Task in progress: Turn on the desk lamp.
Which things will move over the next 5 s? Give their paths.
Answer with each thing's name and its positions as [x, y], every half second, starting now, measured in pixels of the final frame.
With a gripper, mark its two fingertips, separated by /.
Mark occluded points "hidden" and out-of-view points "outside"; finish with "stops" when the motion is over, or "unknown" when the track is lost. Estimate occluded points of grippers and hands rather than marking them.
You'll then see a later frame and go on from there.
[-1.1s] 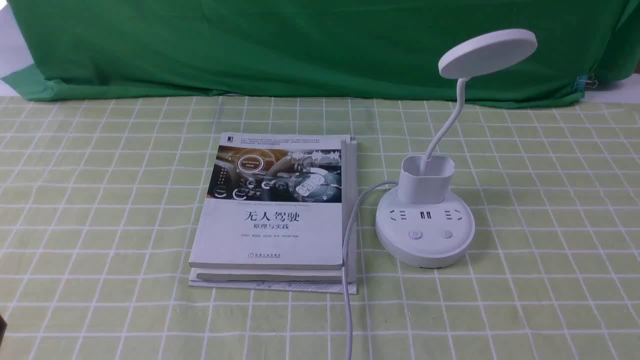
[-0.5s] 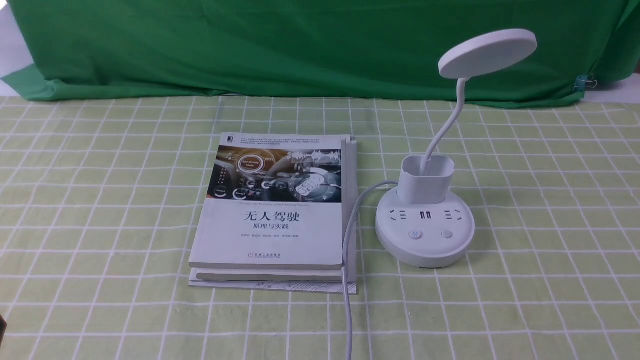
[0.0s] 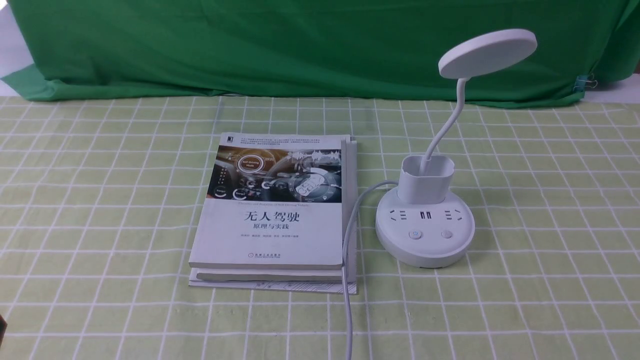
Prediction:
robot's right gripper: outside outside outside outside outside [516, 245]/[519, 244] [451, 229]/[454, 228] [444, 234]/[446, 233] [442, 229]/[444, 228] [438, 227]/[440, 226] [444, 217]/[446, 216]

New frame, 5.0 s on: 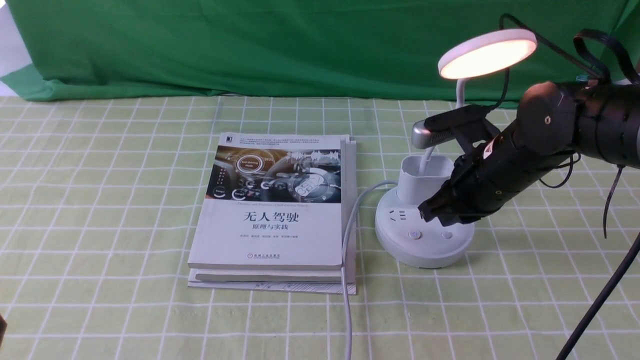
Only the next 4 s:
robot's right gripper: [444, 217]/[446, 216] [481, 235]/[483, 234] [575, 284]/[579, 282] [639, 243]/outside outside outside outside stops

